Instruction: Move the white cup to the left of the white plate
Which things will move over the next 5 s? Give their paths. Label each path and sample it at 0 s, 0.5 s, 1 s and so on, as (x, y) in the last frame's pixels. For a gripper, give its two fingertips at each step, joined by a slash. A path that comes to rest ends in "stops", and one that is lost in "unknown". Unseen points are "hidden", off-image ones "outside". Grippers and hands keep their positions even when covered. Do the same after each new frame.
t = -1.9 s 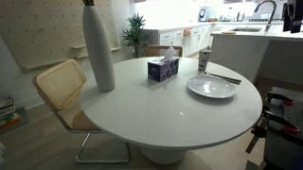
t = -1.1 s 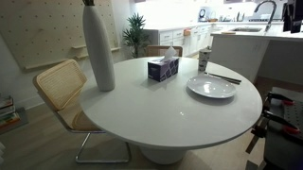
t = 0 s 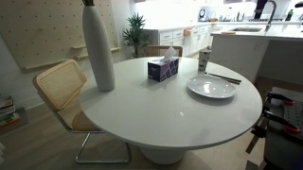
gripper: (257, 16)/(256, 18) (238, 14)/(236, 17) (220, 20)/(220, 23) (212, 30)/(212, 32) (208, 34)/(209, 36) (208, 39)/(210, 41) (207, 44)/(209, 46) (205, 48)/(206, 50) (205, 51)/(206, 54) (205, 54)/(207, 56) (205, 55)/(206, 57)

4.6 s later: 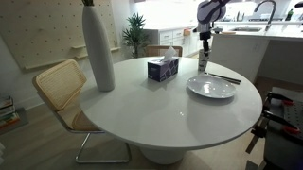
white patterned paper cup: (204, 60) (204, 60) (204, 58) (206, 46) (210, 34) (218, 27) (217, 32) (216, 40) (214, 47) (210, 50) (204, 60)
gripper: (206, 54)/(207, 56) (205, 56)/(206, 57) (205, 56)/(205, 56) (205, 47)/(205, 47) (212, 28)/(212, 28) (222, 22)/(222, 22) (221, 27)/(221, 27) (218, 35)/(218, 35) (222, 40)/(222, 40) (218, 43)/(219, 43) (209, 58)/(209, 58)

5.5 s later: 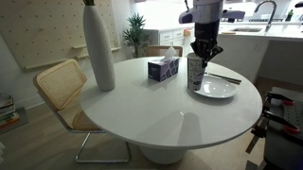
white patterned paper cup: (196, 72) (194, 77) (192, 82) (193, 84) (193, 86) (195, 87) (196, 88) stops
gripper: (204, 67)/(204, 67) (199, 73)/(199, 73) (198, 78)/(199, 78) (199, 80)/(200, 80) (200, 82)/(200, 82) (199, 83)/(201, 84) (195, 80)/(206, 85) (192, 77)/(207, 84) (190, 69)/(205, 76) (196, 32)/(214, 41) outside

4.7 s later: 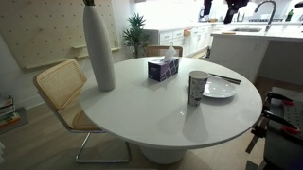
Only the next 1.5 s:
gripper: (206, 14)/(226, 22) outside outside outside

